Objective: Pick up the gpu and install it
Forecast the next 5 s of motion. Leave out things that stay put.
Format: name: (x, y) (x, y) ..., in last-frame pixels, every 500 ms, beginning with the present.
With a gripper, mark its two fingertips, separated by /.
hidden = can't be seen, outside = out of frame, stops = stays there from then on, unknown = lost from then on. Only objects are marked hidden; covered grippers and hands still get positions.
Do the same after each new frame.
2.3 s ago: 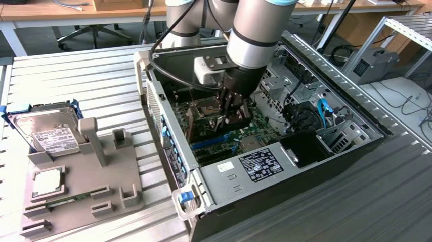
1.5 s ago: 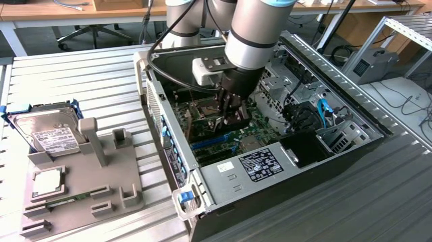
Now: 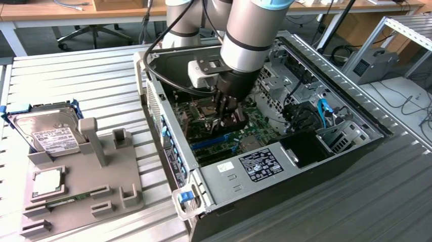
graphics card with metal bracket: (217, 126) (215, 127) (214, 128) (213, 129) (212, 131) (211, 131) (211, 132) stops
robot gripper: (213, 132)/(211, 124) (211, 133)/(210, 125) (210, 134)/(208, 127) (209, 135)/(208, 128) (208, 137)/(207, 129) (208, 137)/(207, 130) (207, 138)/(206, 131) stops

